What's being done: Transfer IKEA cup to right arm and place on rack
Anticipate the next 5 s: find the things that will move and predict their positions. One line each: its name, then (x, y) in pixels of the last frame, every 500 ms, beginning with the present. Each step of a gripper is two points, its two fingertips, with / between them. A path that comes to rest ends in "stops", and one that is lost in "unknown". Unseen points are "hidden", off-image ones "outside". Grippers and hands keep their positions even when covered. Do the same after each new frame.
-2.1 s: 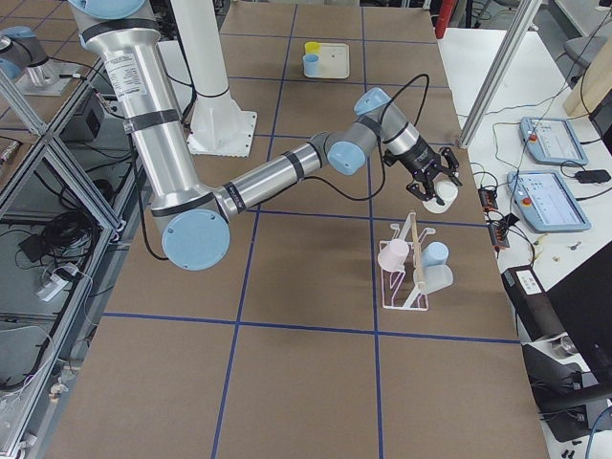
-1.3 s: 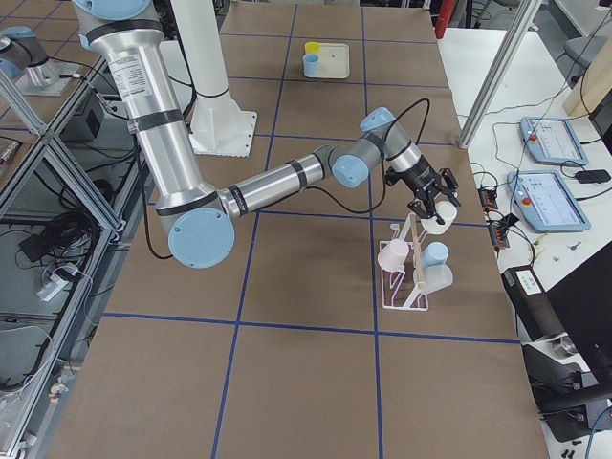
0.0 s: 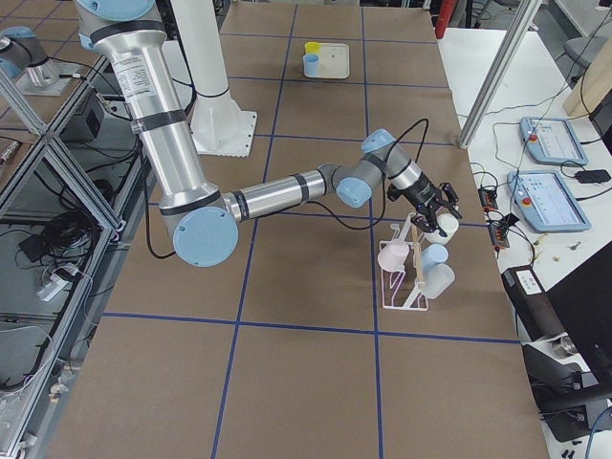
white cup: (442, 228) (440, 226) (437, 227) (434, 230) (430, 234) stops
robot's left gripper: outside outside/(335, 0) outside/(335, 1) outside/(335, 1) outside/(335, 1) outside/(337, 1) outside/(334, 1) (337, 11)/(330, 19) (325, 35)/(319, 42) (316, 33)/(312, 40) (317, 37)/(313, 42)
robot's right gripper: (445, 236)/(458, 220) (444, 233)/(456, 217) (439, 233)/(451, 217) (435, 233)/(448, 216) (433, 223)/(451, 200) (417, 199)/(442, 180) (386, 156)/(412, 155) (359, 136)/(381, 146) (354, 133)/(374, 145) stops

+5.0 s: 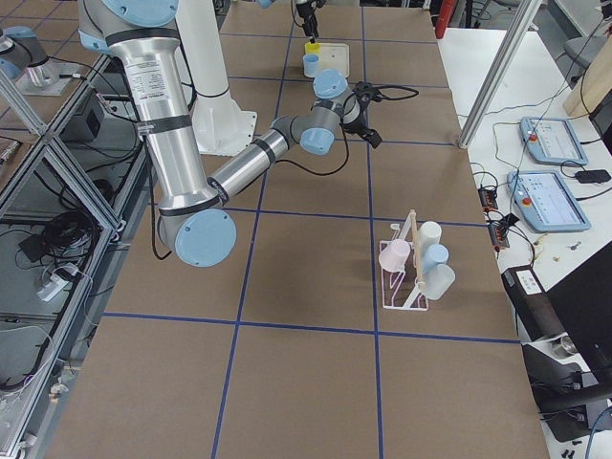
yellow cup: (312, 52) (312, 52) (313, 50) (314, 48) (316, 37) (320, 35) (325, 36) (322, 43) (317, 51) (317, 58) (320, 62)
robot's left gripper: (317, 37)/(313, 42) (317, 42)/(315, 45) (316, 44)/(316, 45) (317, 41)/(317, 41) (321, 29)/(320, 29) (323, 25)/(323, 25) (329, 30)/(328, 30) (324, 44)/(324, 44) (317, 53)/(317, 53) (318, 55)/(317, 55) (322, 59)/(322, 59)
robot's right gripper: (355, 134)/(375, 145) (355, 134)/(375, 146) (355, 134)/(375, 146) (351, 130)/(373, 140) (341, 107)/(363, 114) (326, 93)/(347, 99) (316, 85)/(337, 90) (310, 76)/(331, 80) (308, 75)/(329, 79) stops

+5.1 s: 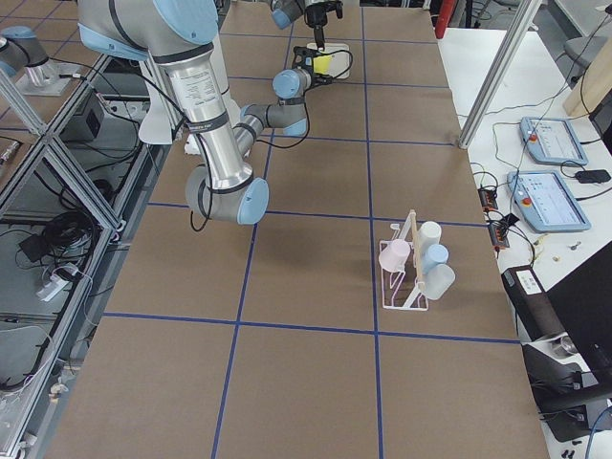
yellow cup: (321, 63) (321, 63) (324, 64) (333, 71) (343, 78) (356, 103) (371, 135) (386, 167) (391, 187) (392, 200) (392, 213)
robot's left gripper: (322, 59)/(322, 59) (323, 60)/(323, 60) (323, 61)/(322, 59) (331, 54)/(329, 49) (338, 34)/(333, 37) (345, 3)/(337, 12) outside/(337, 2) stops
robot's right gripper: (305, 72)/(327, 76) (307, 72)/(326, 76) (310, 72)/(325, 75) (313, 74)/(328, 77) (330, 85)/(345, 87) (348, 103)/(365, 101) (371, 127)/(390, 118) (385, 171)/(404, 158) (389, 195)/(407, 183) (394, 208)/(410, 196) (389, 219)/(406, 207)

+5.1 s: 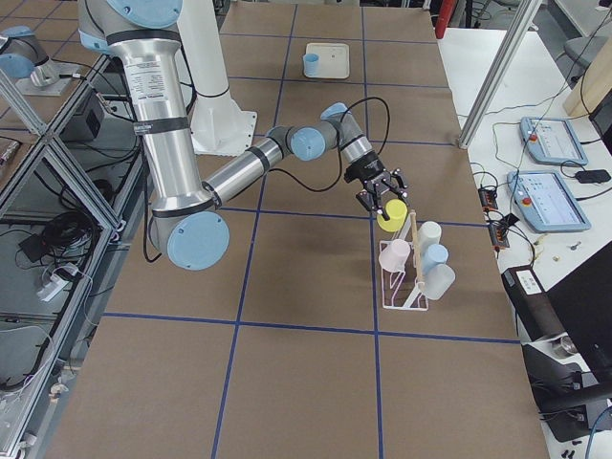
yellow cup: (392, 215) (392, 218) (392, 221) (392, 224) (392, 226) (394, 229) stops
robot's left gripper: outside/(340, 1) outside/(340, 1) outside/(340, 1) outside/(340, 1) outside/(340, 1) outside/(340, 2) outside/(338, 7) (340, 19)/(335, 26) (330, 37)/(326, 44) (319, 44)/(315, 52) (312, 52)/(309, 58)
robot's right gripper: (389, 220)/(406, 208) (389, 222)/(406, 211) (390, 227)/(407, 216) (390, 230)/(407, 219) (387, 232)/(406, 218) (386, 224)/(408, 207) (377, 200)/(400, 183) (362, 170)/(387, 161) (344, 134)/(367, 136) (334, 126)/(356, 132) (334, 127)/(356, 133)

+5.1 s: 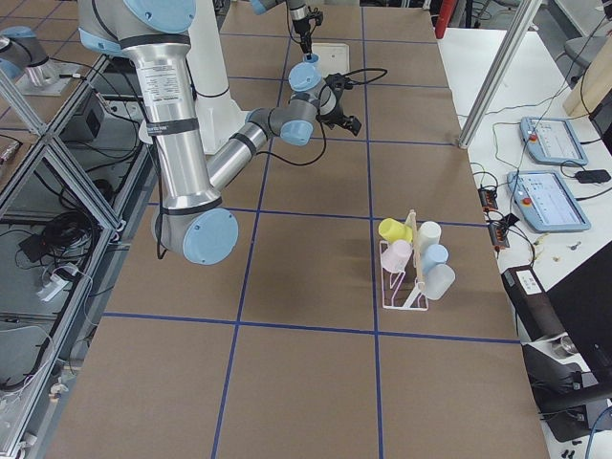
light blue cup: (311, 65) (317, 56) (323, 48) (322, 44) (321, 45) (307, 59) (305, 69) (305, 74) (306, 79) (309, 84) (314, 90)
robot's left gripper: (311, 54)/(309, 59) (312, 55)/(312, 55) (323, 40)/(323, 40) (323, 37)/(323, 37) (321, 42)/(321, 42) (308, 57)/(308, 57) (307, 67)/(307, 66) (309, 72)/(309, 72) stops
robot's right gripper: (334, 127)/(356, 133) (333, 128)/(355, 134) (327, 125)/(349, 131) (315, 110)/(337, 114) (301, 102)/(323, 104) (296, 93)/(318, 95) (295, 91)/(317, 93) (293, 89)/(315, 91) (292, 88)/(315, 90) (296, 88)/(313, 89) (298, 91)/(314, 93)

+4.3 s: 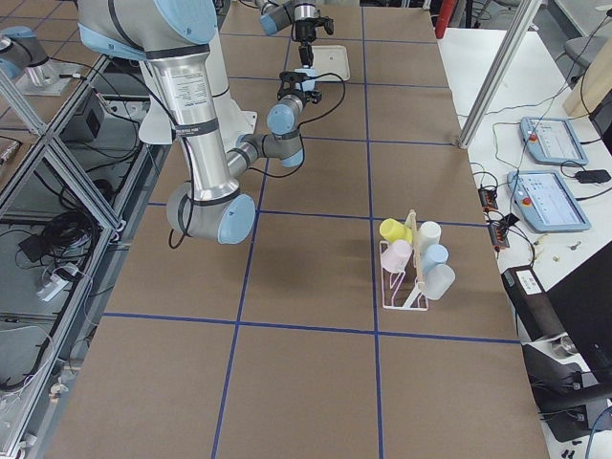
light blue cup: (306, 81) (311, 87) (317, 92) (336, 106) (360, 123) (372, 170) (385, 214) (395, 245) (396, 251) (397, 257) (399, 260)
robot's left gripper: (307, 77)/(307, 77) (307, 77)/(306, 77) (315, 73)/(311, 70) (325, 55)/(320, 57) (332, 26)/(324, 32) (339, 3)/(330, 12) stops
robot's right gripper: (293, 88)/(315, 89) (297, 89)/(313, 90) (302, 96)/(318, 97) (332, 116)/(347, 118) (352, 135)/(369, 131) (365, 181)/(385, 171) (381, 227)/(401, 212) (395, 254)/(413, 238) (392, 261)/(410, 246) (393, 267)/(410, 253) (400, 265)/(416, 250)

